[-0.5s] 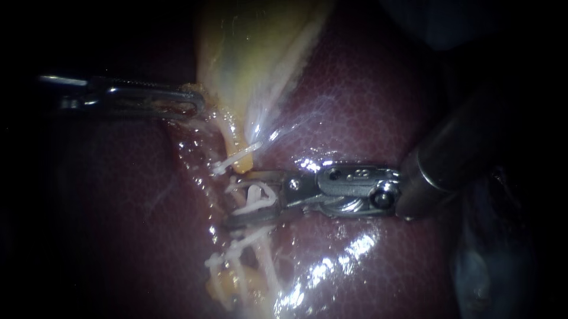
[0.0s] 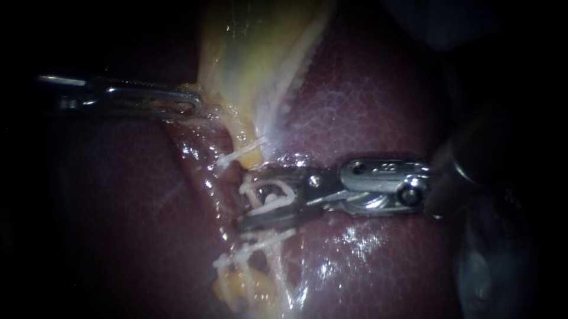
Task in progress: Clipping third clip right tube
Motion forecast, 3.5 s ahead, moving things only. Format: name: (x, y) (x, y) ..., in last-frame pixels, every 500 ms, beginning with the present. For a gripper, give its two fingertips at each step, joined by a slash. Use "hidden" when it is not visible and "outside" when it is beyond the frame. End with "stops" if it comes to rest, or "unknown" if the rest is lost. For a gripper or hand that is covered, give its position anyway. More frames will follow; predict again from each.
white surgical clip: (269, 196) (283, 189) (297, 183) (305, 178) (290, 175) (275, 173) (278, 154) (278, 150)
right gripper: (243, 176)/(238, 225) (258, 173)/(252, 216) (272, 169)/(266, 207) (280, 165)/(275, 200) (263, 164)/(259, 196) (245, 163)/(243, 193) (245, 145)/(246, 172) (244, 149)/(246, 164)

